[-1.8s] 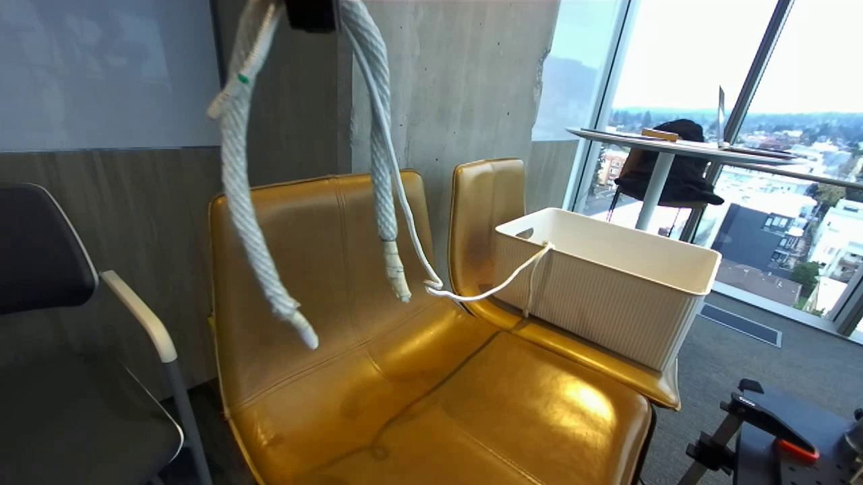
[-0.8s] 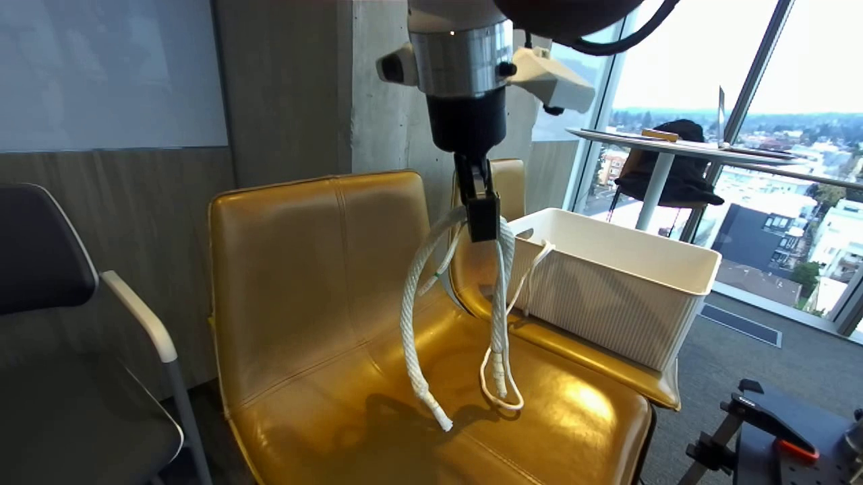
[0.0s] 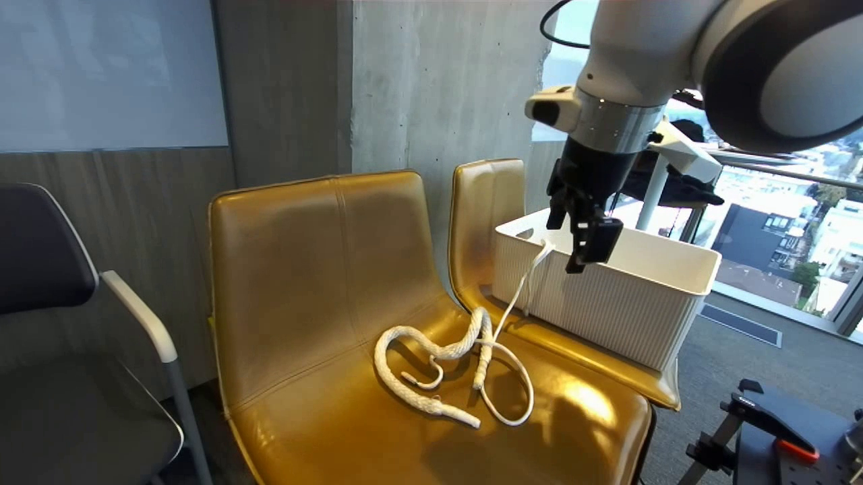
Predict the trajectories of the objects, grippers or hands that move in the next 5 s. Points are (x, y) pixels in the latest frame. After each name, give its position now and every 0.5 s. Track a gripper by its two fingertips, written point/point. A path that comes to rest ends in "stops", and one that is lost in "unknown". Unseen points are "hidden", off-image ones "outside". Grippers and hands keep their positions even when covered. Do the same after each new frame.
short thick white rope: (431, 366) (431, 366) (431, 366) (431, 366) (431, 366) (432, 366) (434, 366) (440, 366) (446, 366) stops
thin white cord: (499, 337) (499, 337) (499, 337) (499, 337) (499, 337) (499, 337) (502, 327) (514, 264) (526, 202) (527, 198) (501, 298)
gripper: (554, 230)/(573, 269) (578, 205)/(601, 245) (556, 213)/(579, 253) (540, 230)/(565, 269) (536, 243)/(561, 278) (543, 251)/(553, 266) (549, 252)/(550, 253) (562, 192)/(563, 194) (586, 71)/(587, 73) (554, 19)/(556, 21) (528, 142)/(540, 161)

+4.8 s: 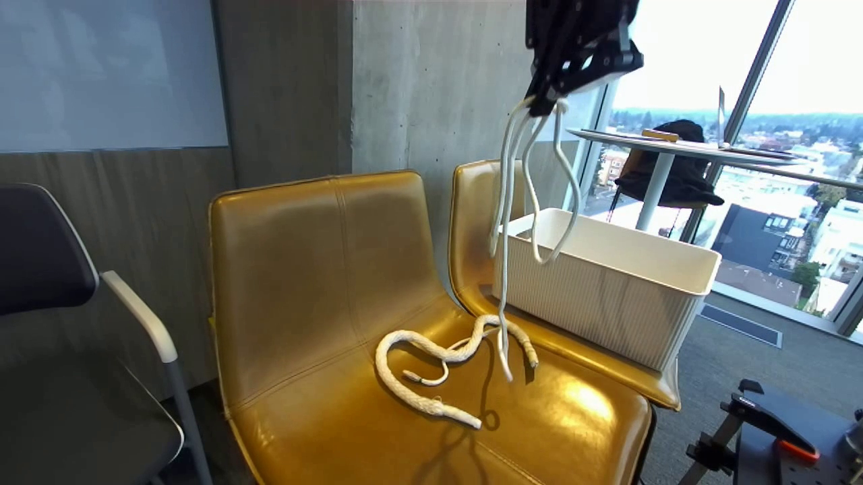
thin white cord: (519, 236) (475, 391) (472, 401) stops
long braided white rope: hidden hidden hidden hidden hidden hidden hidden hidden hidden (577, 278) (568, 247)
gripper: (532, 106)/(537, 113) (542, 146)/(564, 180) (594, 161)/(616, 199) (617, 193)/(634, 225) (593, 229)/(608, 259) (581, 259)/(595, 287) (576, 278)/(590, 306) (580, 296)/(587, 309) (583, 297)/(583, 297) (584, 250)/(584, 250) (596, 205)/(596, 205)

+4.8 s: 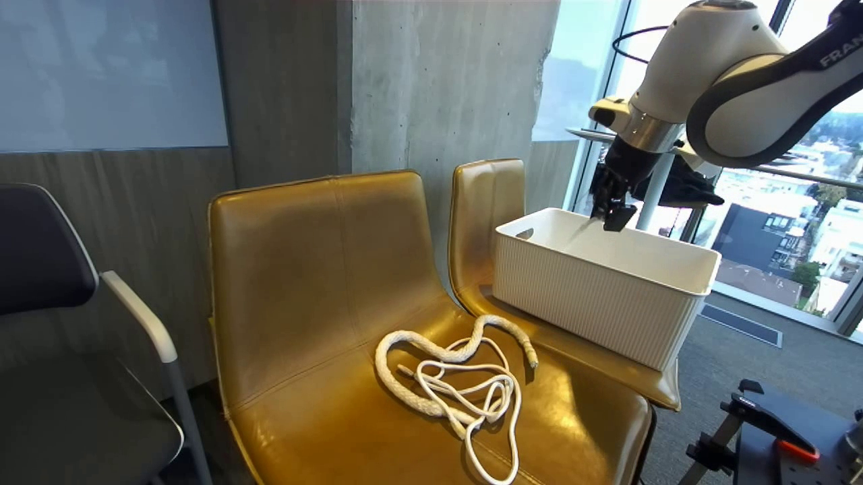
long braided white rope: (573, 263) (560, 222) (541, 151) (495, 141) (400, 186) (351, 228) (386, 267) (407, 309) (415, 352) (418, 372) (418, 372)
gripper: (594, 222)/(594, 222) (582, 146)/(582, 146) outside outside outside outside (501, 107)/(501, 107) (519, 229)/(519, 229) (516, 284)/(526, 300) (536, 235)/(554, 269) (573, 213)/(590, 250)

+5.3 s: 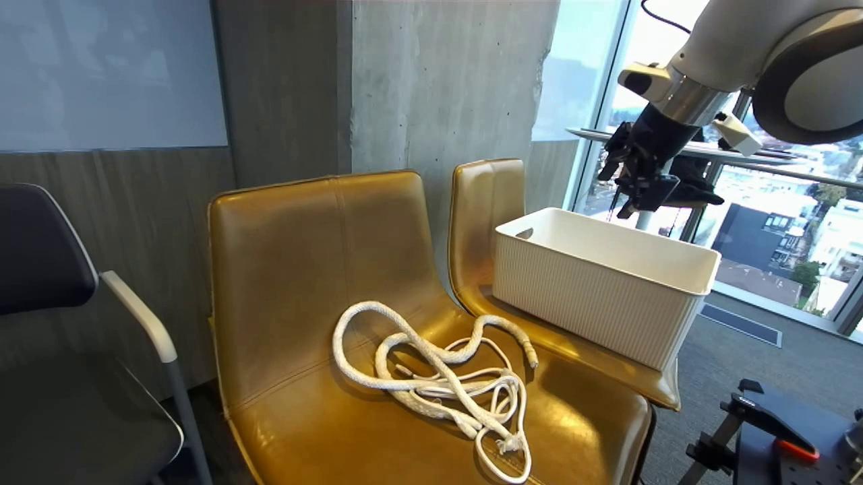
white rope with frayed ends: hidden hidden hidden hidden hidden hidden hidden hidden hidden (581, 263) (587, 225)
gripper: (603, 182)/(620, 218) (606, 179)/(633, 211) (593, 180)/(624, 207) (613, 206)/(646, 229) (580, 236)/(609, 259) (557, 269)/(579, 292) (562, 273)/(580, 296) (563, 280)/(574, 294) (568, 280)/(569, 283) (576, 256)/(578, 258) (583, 194)/(585, 196)

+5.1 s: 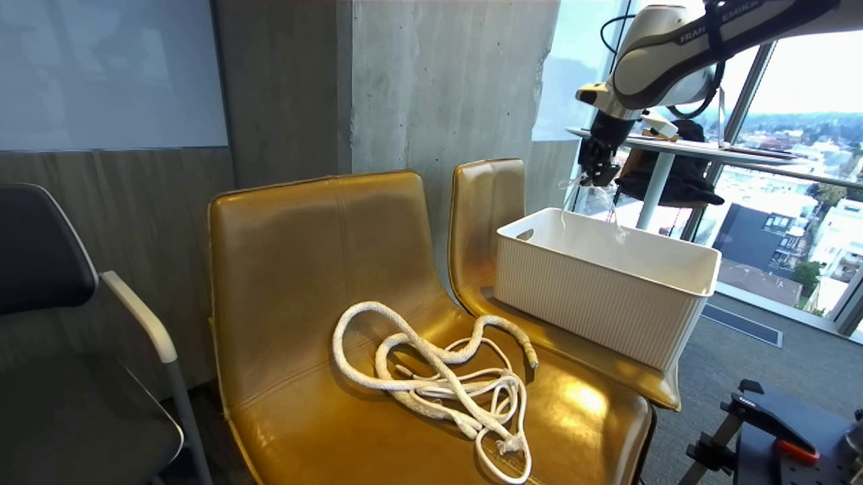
white rope with frayed ends: (588, 218) (592, 198) (580, 175) (516, 167) (465, 212) (451, 286) (449, 337) (448, 384) stops
gripper: (584, 188)/(586, 190) (592, 162)/(594, 165) (583, 136)/(585, 140) (521, 86)/(523, 91) (441, 121)/(444, 128) (461, 168)/(463, 174) (487, 152)/(490, 160) (497, 160)/(513, 198) (496, 154)/(520, 207) stops

